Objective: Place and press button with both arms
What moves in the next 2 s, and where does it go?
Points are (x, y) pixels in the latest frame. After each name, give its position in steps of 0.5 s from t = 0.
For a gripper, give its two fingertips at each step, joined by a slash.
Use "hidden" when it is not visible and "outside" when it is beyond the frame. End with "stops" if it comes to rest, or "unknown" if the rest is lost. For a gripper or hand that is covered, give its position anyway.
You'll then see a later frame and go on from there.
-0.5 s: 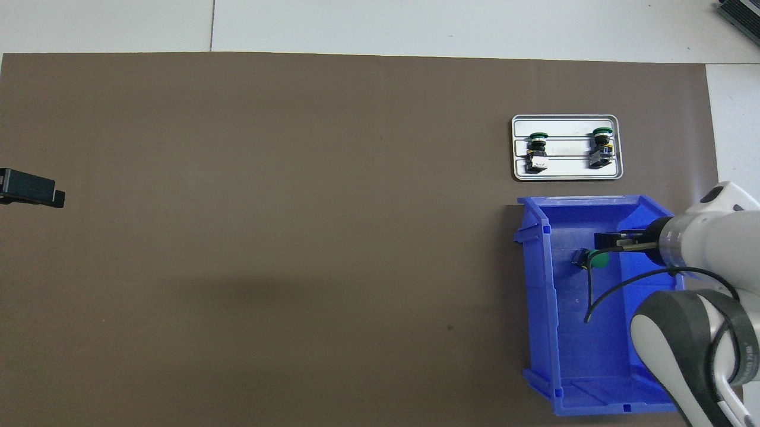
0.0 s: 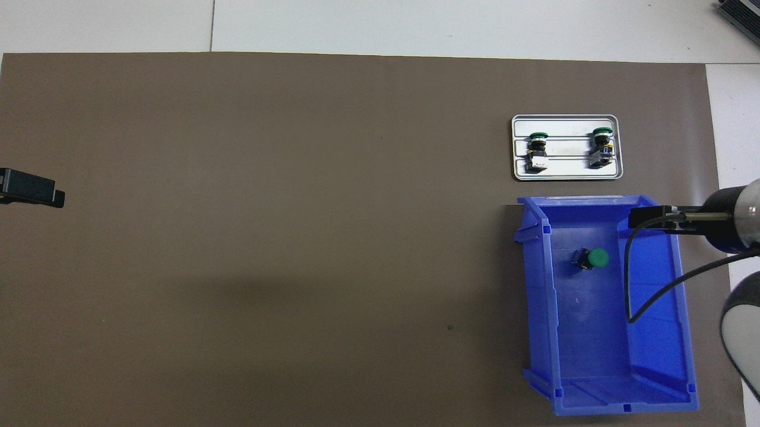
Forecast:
robot's right gripper: (694, 226)/(633, 221) (747, 204)/(679, 195) (739, 191)/(673, 184) (740, 196)/(673, 190) (737, 198)/(670, 192)

